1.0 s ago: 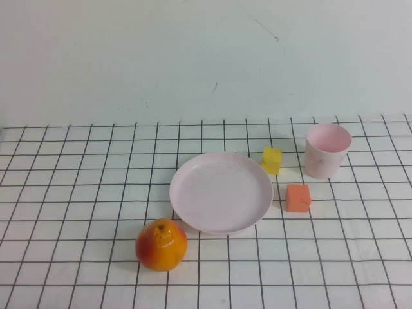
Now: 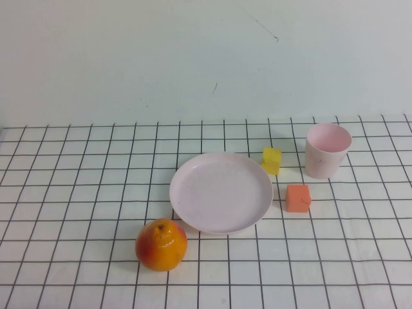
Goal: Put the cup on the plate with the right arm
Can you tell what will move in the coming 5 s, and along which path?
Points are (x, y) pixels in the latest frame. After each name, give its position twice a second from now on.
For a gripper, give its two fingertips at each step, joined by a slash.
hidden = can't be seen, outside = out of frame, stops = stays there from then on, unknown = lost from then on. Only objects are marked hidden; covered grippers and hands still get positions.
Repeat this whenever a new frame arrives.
pink cup: (328, 150) (328, 150) (328, 150) (328, 150) (328, 150) (328, 150) (328, 150) (328, 150) (328, 149) (313, 149) (244, 171)
robot's right gripper: outside outside outside outside outside outside outside (386, 99)/(411, 93) (324, 142)/(340, 137) (323, 124)/(325, 124) (234, 160)/(235, 159)

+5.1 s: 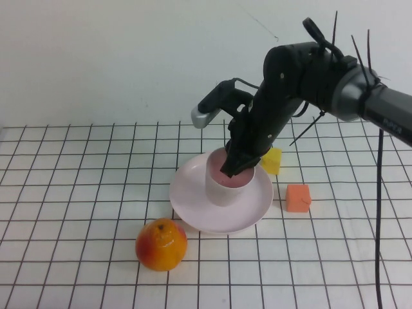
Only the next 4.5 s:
robot's right gripper: (233, 168)/(235, 166) (231, 171)/(242, 158) (272, 34)/(274, 32) outside outside outside outside outside outside outside

